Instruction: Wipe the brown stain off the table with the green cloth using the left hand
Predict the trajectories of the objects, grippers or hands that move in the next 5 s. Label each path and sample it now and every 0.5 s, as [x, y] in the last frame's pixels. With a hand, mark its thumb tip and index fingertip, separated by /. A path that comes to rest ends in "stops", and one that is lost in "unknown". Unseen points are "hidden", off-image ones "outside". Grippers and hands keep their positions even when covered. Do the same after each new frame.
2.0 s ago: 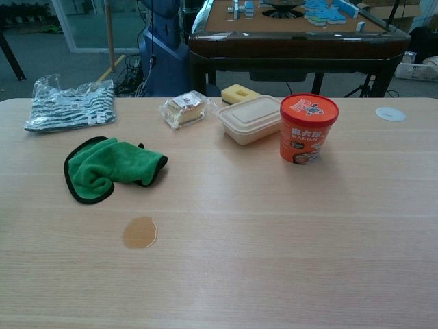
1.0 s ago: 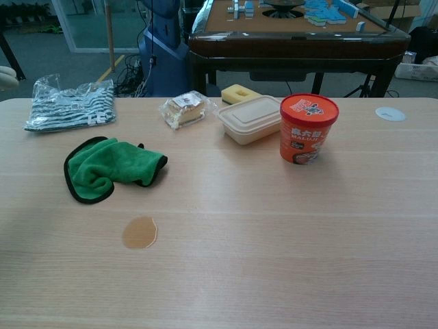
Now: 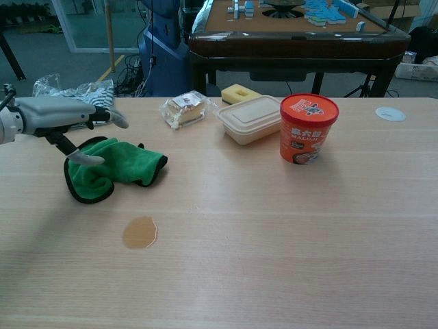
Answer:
green cloth with black trim: [109, 167] [109, 166] [104, 168] [93, 173] [88, 177] [81, 182] [75, 188] [63, 199] [64, 178] [88, 208] [110, 235]
left robot hand: [103, 160]/[127, 126] [107, 174]/[130, 142] [97, 181]/[117, 154] [89, 184]/[102, 163] [91, 187]/[98, 168] [91, 186]/[96, 173] [86, 184]/[92, 176] [82, 178]/[78, 171] [82, 146]/[78, 141] [111, 178]/[106, 172] [142, 222]/[137, 213]

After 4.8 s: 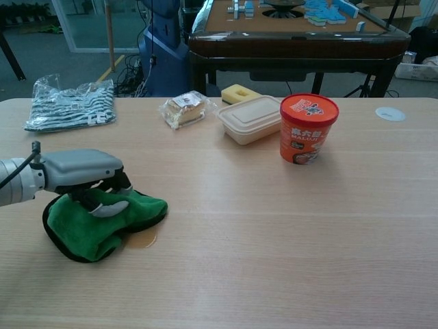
green cloth with black trim: [99, 221] [128, 255] [119, 245] [101, 224] [99, 221] [124, 258] [131, 271] [110, 233] [99, 180] [110, 155] [116, 160]
left robot hand: [128, 204]/[123, 196] [163, 249]/[157, 238] [151, 232]/[145, 223] [127, 201]/[122, 193] [127, 204]/[121, 196] [156, 256]/[151, 245] [162, 263]/[157, 252] [138, 207]/[132, 199] [116, 142]/[110, 135] [113, 112]/[110, 107] [89, 115]/[93, 87]

